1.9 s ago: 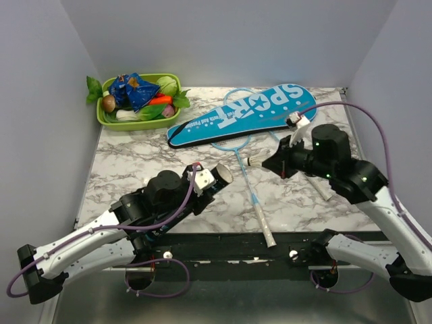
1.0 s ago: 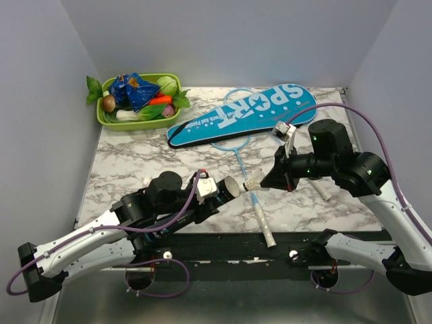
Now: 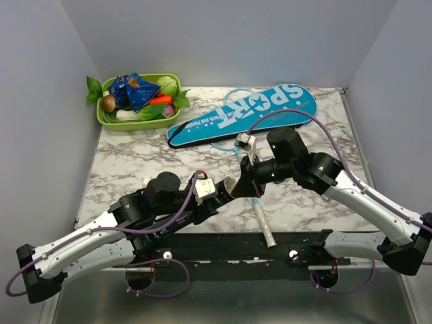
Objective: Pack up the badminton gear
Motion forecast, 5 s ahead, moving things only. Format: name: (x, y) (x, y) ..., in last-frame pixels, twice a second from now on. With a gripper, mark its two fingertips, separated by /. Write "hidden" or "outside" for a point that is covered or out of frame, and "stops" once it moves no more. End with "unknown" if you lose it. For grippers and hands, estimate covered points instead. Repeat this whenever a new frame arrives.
translucent tube lid: hidden hidden hidden hidden hidden hidden hidden hidden (271, 163) (255, 168) (240, 182)
robot's right gripper: (231, 195)/(231, 195) (217, 202)/(217, 202) (226, 198)/(229, 192) (250, 176)/(259, 170) (272, 175)/(283, 176) (268, 176)/(276, 177) (269, 176)/(271, 176) (270, 175)/(270, 175) (263, 160)/(263, 160) (252, 173)/(252, 173) (239, 188)/(239, 188)

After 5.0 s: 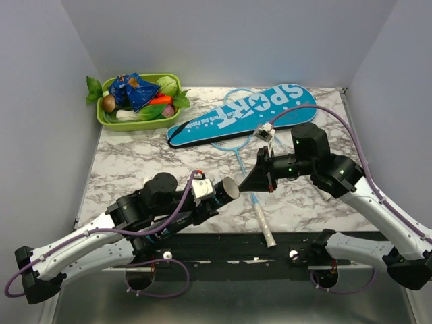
black shuttlecock tube: (190, 212) (190, 212) (190, 212) (190, 212) (189, 212) (188, 213) (186, 213) (184, 213) (183, 213) (183, 201) (161, 180)
translucent tube lid: (240, 182) (232, 186) (230, 187) (229, 188) (228, 189) (227, 188) (227, 190) (225, 190) (223, 189) (222, 170) hidden
robot's left gripper: (213, 193)/(219, 212) (213, 194)/(219, 212) (213, 194)/(219, 212) (213, 194)/(219, 212) (212, 194)/(218, 213) (211, 194)/(217, 213) (209, 194)/(215, 213) (208, 194)/(214, 214) (204, 194)/(211, 213) (202, 175)/(212, 192) (170, 141)/(185, 153)
robot's right gripper: (239, 188)/(239, 188) (233, 191)/(233, 191) (230, 192)/(230, 192) (229, 193)/(229, 193) (227, 197)/(227, 197) (226, 199)/(226, 195) (220, 189)/(221, 185) (222, 189)/(223, 185) (226, 194)/(226, 194) (240, 180)/(240, 180) (250, 174)/(250, 174)

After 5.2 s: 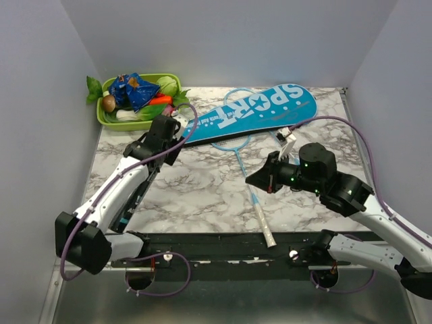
black shuttlecock tube: (149, 178) (141, 179) hidden (88, 187) (83, 190) (80, 192) stops
blue racket bag: (248, 116) (248, 116) (248, 116) (248, 116) (248, 116) (248, 116) (248, 116) (248, 114) (244, 121) (238, 134) (240, 153)
robot's left gripper: (153, 145)/(169, 154) (134, 158)/(150, 161) (116, 148)/(137, 151) (131, 135)/(155, 137) (192, 139)/(211, 150) (200, 133)/(213, 148) (199, 137)/(206, 148) (198, 140)/(198, 140) (199, 133)/(199, 133) (201, 150)/(201, 150) (212, 192)/(212, 192)
robot's right gripper: (246, 179)/(246, 179) (241, 192)/(241, 192) (234, 194)/(238, 192) (232, 180)/(242, 176) (251, 161)/(262, 163) (256, 177)/(266, 179) (252, 180)/(262, 182) (249, 180)/(258, 182) (253, 177)/(262, 178) (262, 177)/(270, 179) (250, 175)/(259, 178)

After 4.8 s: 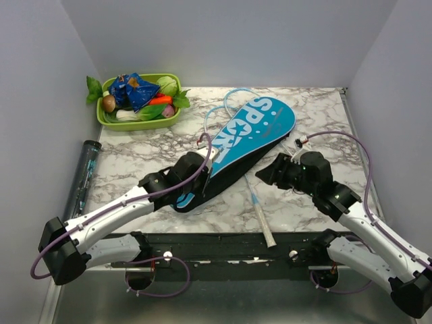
blue racket bag: (238, 148) (242, 154) (244, 155) (246, 154) (244, 151) (241, 149) (232, 140) (220, 136) (210, 138) (218, 140) (221, 140)
robot's left gripper: (207, 182)/(207, 182) (219, 192)/(219, 192) (227, 197)/(227, 197) (225, 194)/(232, 199) (222, 191)/(231, 199) (221, 189)/(221, 189) (197, 160)/(197, 160) (180, 136)/(180, 136) (177, 146)/(177, 146) (188, 158)/(188, 158) (196, 161)/(196, 161)
robot's right gripper: (257, 173)/(266, 175) (243, 175)/(252, 181) (236, 172)/(244, 179) (236, 166)/(236, 166) (235, 163)/(235, 163) (234, 163)/(234, 163) (240, 159)/(250, 162) (267, 158)/(280, 160) (279, 149)/(293, 150) (281, 139)/(293, 140) (277, 147)/(286, 147)

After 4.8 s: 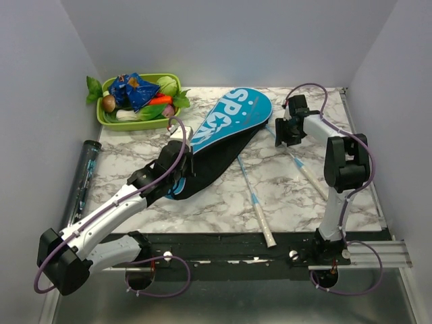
blue racket bag: (220, 140) (223, 139) (224, 139) (227, 136) (230, 133) (232, 127) (234, 121) (236, 119) (234, 123) (233, 134) (236, 146)
blue badminton racket: (280, 142) (279, 144) (280, 147) (283, 152) (287, 175) (285, 190) (283, 195) (285, 198) (277, 190) (267, 174) (259, 180)
robot's left gripper: (192, 161)/(192, 161) (197, 161)/(197, 161) (197, 161)/(197, 161) (200, 157)/(200, 157) (201, 151)/(201, 151) (200, 133)/(200, 133) (195, 121)/(195, 121) (189, 118)/(189, 118) (191, 133)/(191, 133) (206, 163)/(206, 163) (222, 191)/(222, 191)
robot's right gripper: (276, 145)/(287, 145) (279, 146)/(282, 146) (279, 148)/(279, 148) (283, 151)/(283, 151) (287, 177)/(287, 177) (282, 191)/(282, 191) (284, 195)/(284, 195) (284, 195)/(284, 195) (277, 187)/(277, 187) (267, 170)/(267, 170) (259, 165)/(259, 165)

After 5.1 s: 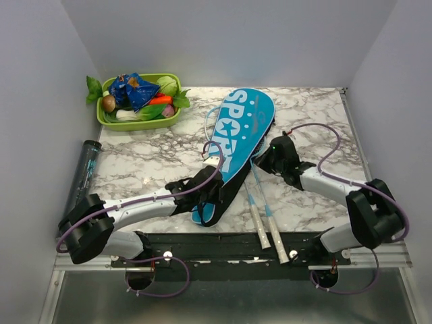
blue badminton racket: (257, 182) (257, 182) (257, 182) (255, 180) (247, 167) (242, 164) (240, 164) (240, 164) (239, 164) (239, 163) (236, 160)
robot's left gripper: (223, 193)/(223, 193) (223, 192)/(223, 192) (222, 192)/(222, 192) (224, 192)/(224, 192) (229, 198)/(229, 198) (231, 198)/(231, 198) stops
robot's right gripper: (255, 161)/(255, 161) (251, 161)/(259, 164) (255, 184)/(262, 185) (257, 188)/(257, 188) (245, 166)/(245, 166) (239, 160)/(247, 163) (248, 175)/(257, 177) (247, 198)/(254, 199) (240, 203)/(248, 204) (240, 202)/(244, 203) (236, 197)/(239, 198)

